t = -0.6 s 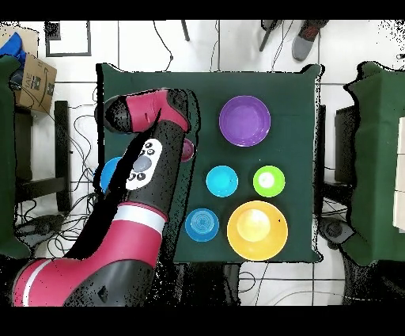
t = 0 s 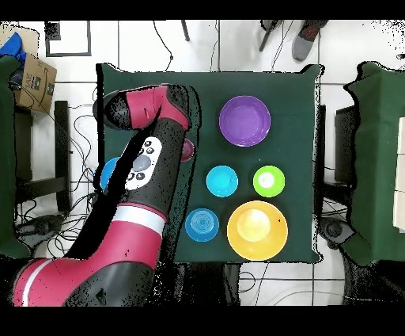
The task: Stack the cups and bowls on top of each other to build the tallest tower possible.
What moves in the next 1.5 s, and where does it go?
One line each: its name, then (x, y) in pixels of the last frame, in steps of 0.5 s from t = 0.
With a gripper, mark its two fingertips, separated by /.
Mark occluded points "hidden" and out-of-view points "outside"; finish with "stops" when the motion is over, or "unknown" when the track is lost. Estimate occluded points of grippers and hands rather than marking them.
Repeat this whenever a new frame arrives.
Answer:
gripper: (180, 106)/(180, 106) (188, 107)/(188, 107) (191, 115)/(191, 115) (183, 128)/(183, 128)

